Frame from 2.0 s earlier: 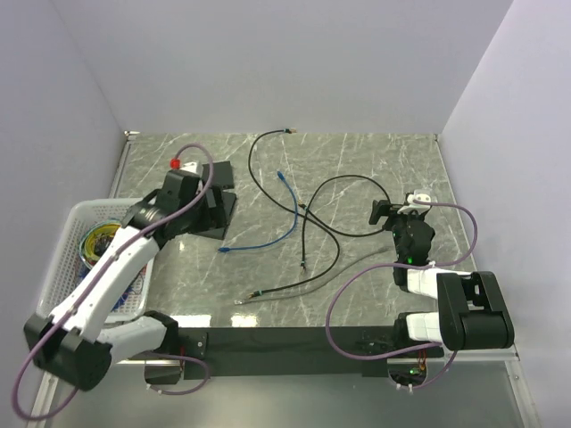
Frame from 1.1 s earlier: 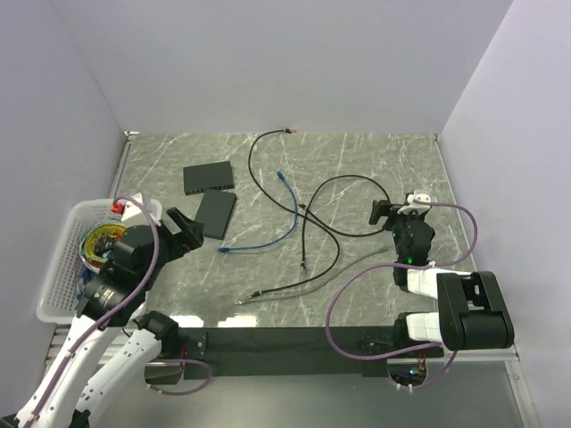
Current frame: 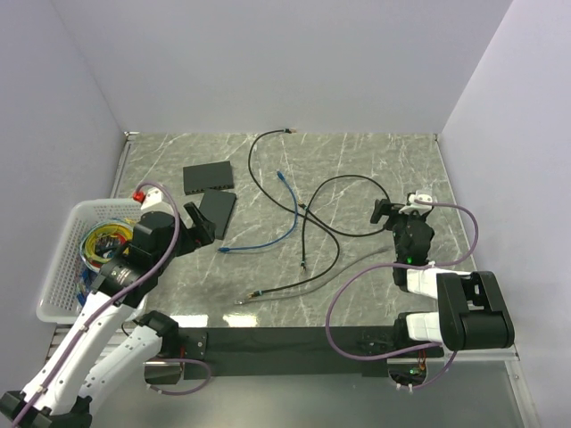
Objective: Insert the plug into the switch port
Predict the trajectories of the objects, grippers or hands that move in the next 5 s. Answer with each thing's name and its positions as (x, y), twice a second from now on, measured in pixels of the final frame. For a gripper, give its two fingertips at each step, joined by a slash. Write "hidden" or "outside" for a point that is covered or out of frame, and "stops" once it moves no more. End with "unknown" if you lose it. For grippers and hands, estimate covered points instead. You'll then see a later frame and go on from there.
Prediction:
blue ethernet cable: (285, 232) (285, 232) (285, 232) (285, 232) (285, 232) (286, 233) (289, 228) (281, 234) (275, 235) (273, 235) (271, 240)
robot's left gripper: (184, 235)/(214, 224) (182, 235)/(212, 224) (181, 234)/(210, 223) (181, 234)/(210, 223) (181, 234)/(210, 223) (179, 234)/(209, 222) (207, 206)/(234, 201) (221, 191)/(242, 189) (223, 197)/(235, 195) (231, 196)/(232, 195) (227, 198)/(228, 197)
robot's right gripper: (378, 200)/(406, 203) (354, 154)/(378, 154) (262, 224)/(282, 210) (236, 251)/(252, 234) (233, 250)/(245, 235) (242, 255)/(244, 252) (258, 219)/(258, 219) (248, 224)/(248, 224) (247, 222)/(247, 222) (245, 222)/(245, 222) (243, 219)/(257, 209)

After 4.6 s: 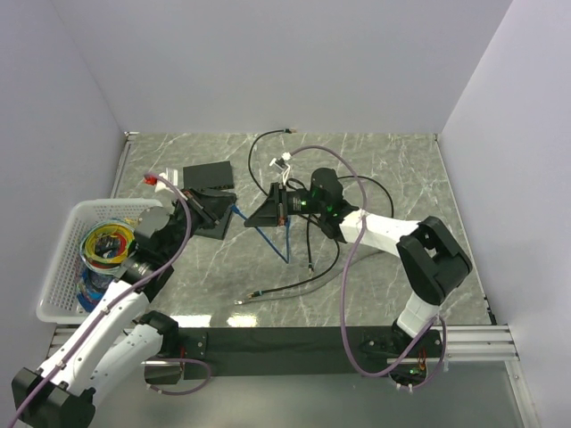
blue ethernet cable: (273, 235) (270, 241) (267, 246) (266, 249) (266, 249) (265, 251) (267, 255) (279, 258) (282, 258) stops
robot's left gripper: (231, 196)/(232, 196) (227, 202)/(229, 201) (231, 214)/(232, 213) (232, 215)/(233, 214) (232, 217)/(233, 216) (231, 217)/(232, 216) (224, 227)/(236, 219) (198, 221)/(217, 207) (192, 209)/(209, 198) (198, 204)/(214, 194) (203, 206)/(219, 198)
robot's right gripper: (245, 222)/(245, 222) (245, 219)/(259, 209) (235, 225)/(245, 217) (235, 228)/(237, 226) (231, 229)/(239, 222) (234, 227)/(236, 226) (237, 234)/(239, 233) (240, 235)/(242, 233) (240, 232)/(242, 230) (234, 228)/(236, 226) (236, 233)/(238, 231)

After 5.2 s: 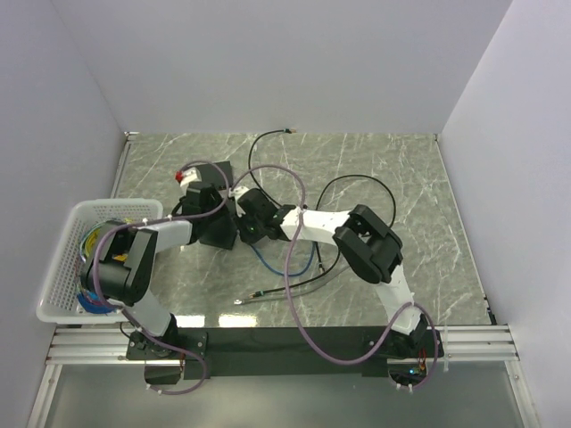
black network switch: (219, 225) (227, 255) (227, 259) (227, 260) (228, 261) stops
blue ethernet cable: (287, 261) (297, 272) stops
robot's left gripper: (209, 213)/(225, 205) (217, 236)/(233, 228) (215, 243)/(229, 233) (213, 246)/(228, 236) (213, 250)/(227, 239) (213, 250)/(228, 239) (214, 250)/(228, 239) (218, 249)/(233, 240) stops
robot's right gripper: (243, 239)/(245, 238) (251, 268)/(252, 266) (252, 270)/(254, 268) (252, 272)/(254, 270) stops

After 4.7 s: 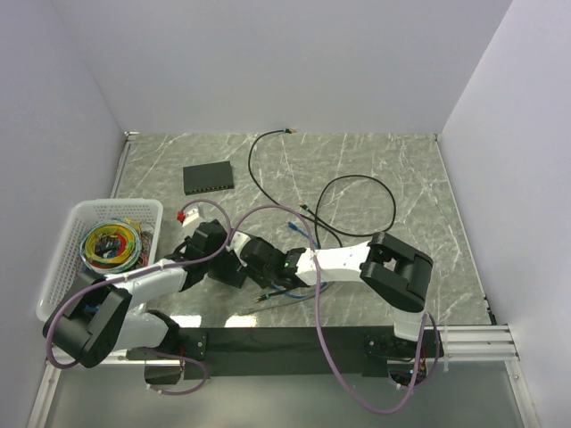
blue ethernet cable: (299, 273) (300, 273) (301, 274) (302, 273) (304, 270) (309, 264) (311, 264) (311, 267) (311, 271) (311, 274) (312, 267)
long black cable: (297, 217) (297, 217) (297, 217) (297, 217) (297, 217) (297, 217) (297, 217) (301, 223) (305, 232) (310, 240) (321, 235)
robot's left gripper: (218, 249)/(233, 240) (220, 249)/(235, 240) (220, 250)/(233, 241) (217, 256)/(229, 246) (216, 257)/(228, 246) (212, 269)/(230, 256) (198, 251)/(218, 237) (193, 246)/(213, 234) (197, 250)/(216, 238) (202, 244)/(221, 233) (220, 237)/(237, 229)
robot's right gripper: (255, 274)/(256, 272) (255, 276)/(256, 274) (255, 276)/(256, 274) (255, 274)/(256, 272) (253, 274)/(255, 272) (242, 264)/(251, 249) (253, 228)/(266, 217) (244, 189)/(260, 181) (261, 194)/(266, 192) (285, 222)/(285, 222) (306, 203)/(306, 203)

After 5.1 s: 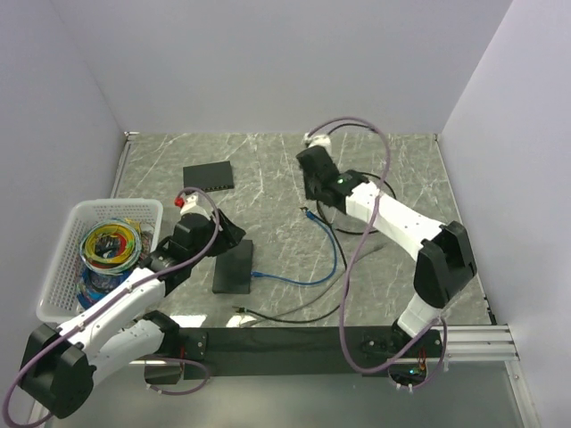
black network switch: (233, 266) (233, 266) (233, 266) (233, 266) (233, 266) (231, 266) (228, 266) (225, 267) (222, 269) (214, 269) (210, 268)
blue ethernet cable: (312, 266) (312, 266) (312, 266) (312, 265) (312, 264) (309, 260) (301, 253) (301, 257) (302, 263) (288, 257) (281, 255)
long black cable: (324, 234) (345, 235) (366, 236) (377, 238) (378, 239) (375, 239) (367, 239) (368, 241) (370, 242) (364, 241) (361, 241)
robot's left gripper: (226, 238)/(243, 231) (226, 245)/(242, 238) (222, 249)/(239, 242) (219, 253)/(235, 245) (218, 253)/(235, 246) (219, 255)/(235, 247) (226, 242)/(240, 236) (238, 232)/(250, 227) (242, 247)/(253, 241) (254, 248)/(262, 243) (254, 246)/(260, 242)
robot's right gripper: (317, 188)/(317, 188) (357, 188)/(376, 191) (304, 241)/(319, 235) (297, 286)/(309, 280) (296, 299)/(308, 292) (302, 295)/(305, 293) (293, 277)/(293, 277) (286, 283)/(286, 283) (292, 293)/(292, 293) (272, 285)/(272, 285) (271, 277)/(271, 277)

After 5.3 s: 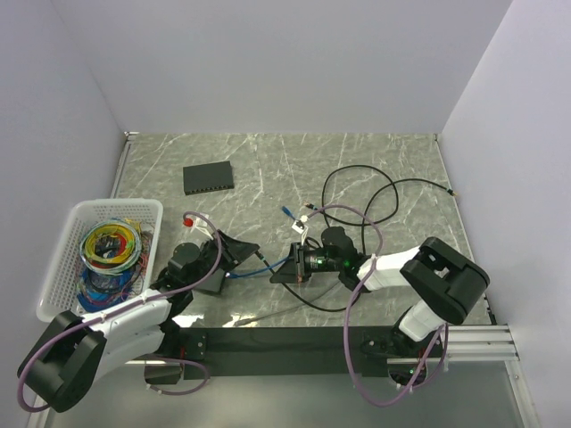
blue ethernet cable: (280, 254) (278, 254) (283, 260) (285, 264) (285, 265) (285, 265) (285, 265) (286, 267) (289, 269) stops
robot's left gripper: (255, 247)/(257, 245) (254, 250)/(254, 250) (249, 249)/(249, 249) (246, 251)/(246, 250) (246, 252)/(246, 252) (245, 251)/(246, 251) (245, 251)/(246, 251) (245, 250)/(245, 250) (231, 259)/(243, 249) (191, 252)/(206, 236) (195, 245)/(209, 232)
robot's right gripper: (270, 279)/(270, 279) (265, 279)/(277, 275) (275, 273)/(292, 264) (257, 262)/(267, 255) (252, 265)/(260, 259) (250, 263)/(256, 259) (250, 264)/(254, 261) (250, 262)/(250, 262) (251, 263)/(252, 262) (250, 262)/(251, 261) (243, 269)/(244, 268)

